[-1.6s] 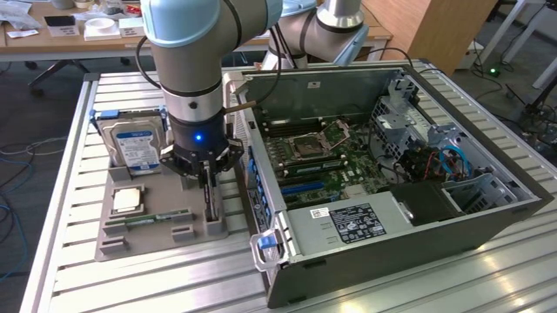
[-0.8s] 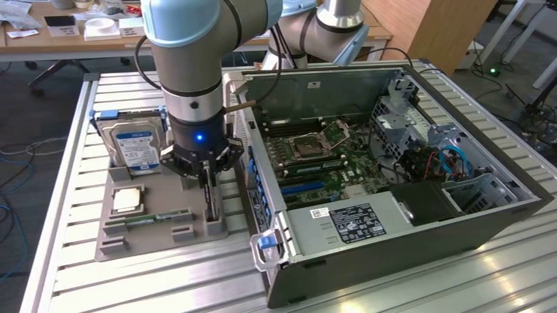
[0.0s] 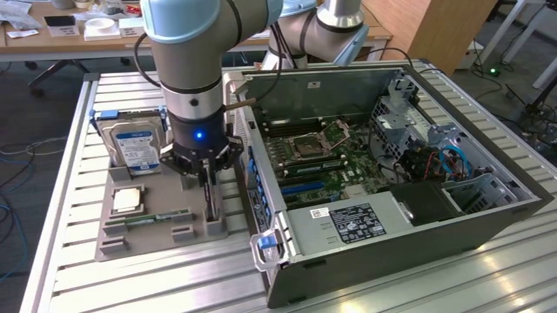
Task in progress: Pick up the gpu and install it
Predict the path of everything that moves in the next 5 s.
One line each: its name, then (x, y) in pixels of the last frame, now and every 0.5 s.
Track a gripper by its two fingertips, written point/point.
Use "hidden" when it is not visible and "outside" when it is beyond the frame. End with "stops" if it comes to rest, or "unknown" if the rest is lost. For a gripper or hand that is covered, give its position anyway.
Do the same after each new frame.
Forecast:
graphics card: (210, 187) (209, 181) (208, 175) (207, 169) (206, 161) (205, 152) (204, 140) (203, 133) (202, 127) (201, 120) (200, 115)
gripper: (212, 181)/(203, 183) (212, 178)/(202, 179) (211, 172)/(202, 173) (210, 164)/(201, 165) (210, 155)/(199, 157) (208, 140)/(198, 141) (208, 133)/(197, 134) (207, 129)/(196, 130) (207, 123)/(195, 124) (206, 117)/(195, 118) (206, 113)/(194, 114)

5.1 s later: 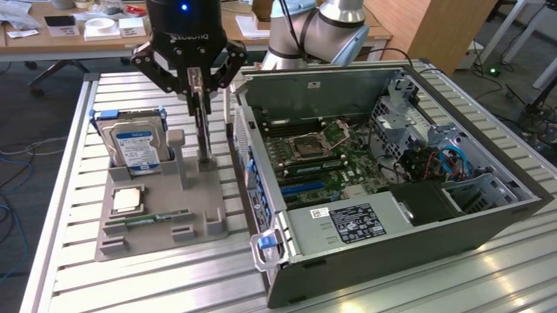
graphics card: (200, 114) (200, 112) (200, 110) (199, 107) (199, 106) (200, 105) (203, 104) (205, 104) (208, 103) (215, 101) (224, 100)
gripper: (206, 112)/(194, 113) (205, 109)/(194, 110) (205, 109)/(194, 110) (205, 107)/(193, 108) (205, 105)/(193, 106) (205, 105)/(193, 106) (208, 105)/(196, 106) (211, 104)/(199, 105) (214, 102)/(202, 103) (220, 101)/(208, 102) (229, 99)/(218, 100)

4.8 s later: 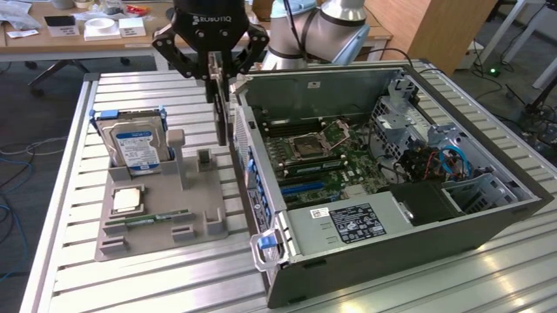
graphics card: (220, 101) (231, 100) (241, 99) (252, 98) (263, 97) (274, 96) (284, 95) (295, 94) (306, 93) (316, 92) (324, 91)
gripper: (225, 100)/(214, 101) (235, 99)/(224, 100) (244, 98)/(233, 99) (254, 97)/(243, 97) (266, 95)/(255, 96) (276, 94)/(265, 95) (286, 93)/(276, 94) (296, 92)/(286, 93) (306, 91)/(296, 92) (315, 90)/(305, 90) (323, 89)/(313, 89)

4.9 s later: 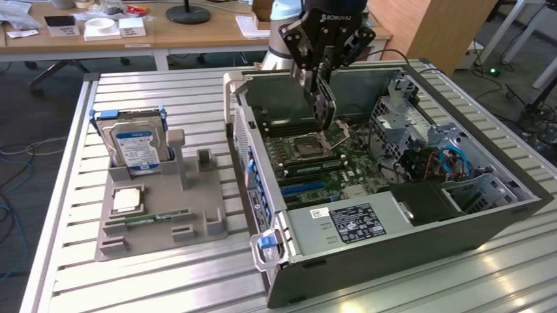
graphics card: (323, 91) (330, 90) (337, 89) (344, 88) (351, 87) (358, 86) (365, 84) (372, 83) (379, 83) (385, 82) (390, 81)
gripper: (321, 89)/(312, 90) (329, 88)/(319, 89) (337, 87)/(327, 88) (343, 86)/(333, 87) (349, 85)/(340, 86) (357, 84)/(349, 85) (365, 84)/(357, 84) (373, 83)/(364, 84) (381, 83)/(372, 83) (387, 82)/(379, 83) (392, 82)/(384, 82)

